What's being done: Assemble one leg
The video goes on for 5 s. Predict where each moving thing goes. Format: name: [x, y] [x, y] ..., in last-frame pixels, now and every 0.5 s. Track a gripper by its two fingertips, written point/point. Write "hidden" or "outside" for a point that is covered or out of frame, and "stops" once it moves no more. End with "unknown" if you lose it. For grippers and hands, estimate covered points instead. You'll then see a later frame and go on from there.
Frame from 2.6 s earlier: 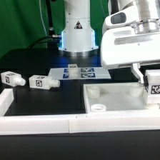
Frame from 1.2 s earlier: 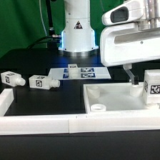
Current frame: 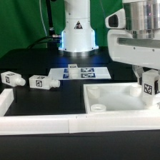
gripper: [147, 85]/[157, 88] [153, 84]/outside [141, 81]/outside [134, 84]/outside [141, 84]/outside [143, 83]/[155, 86] [145, 81]/[150, 86] [144, 81]/outside [145, 81]/outside [141, 84]/outside [147, 84]/outside

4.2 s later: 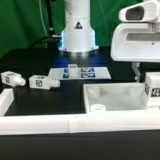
gripper: [144, 82]/outside [141, 84]/outside [148, 83]/outside [148, 82]/[159, 85] [147, 82]/[158, 86] [142, 81]/outside [136, 84]/outside [145, 84]/[159, 84] [146, 83]/[159, 86] [148, 83]/[154, 87] [147, 82]/[155, 88]

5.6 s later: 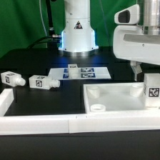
gripper: [142, 81]/outside [136, 84]/outside [145, 84]/[159, 86] [148, 84]/[158, 87] [152, 84]/[156, 89] [144, 82]/outside [139, 84]/outside [142, 86]/outside [146, 86]/[156, 89] [151, 85]/[152, 90] [151, 85]/[152, 90]

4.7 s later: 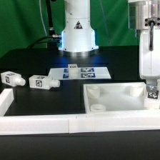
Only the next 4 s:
gripper: [152, 85]/[152, 89] [153, 83]/outside [145, 84]/outside [138, 87]/outside [144, 88]/outside [148, 88]/[158, 91] [152, 88]/[154, 92] [152, 88]/[153, 92] [158, 67]/outside

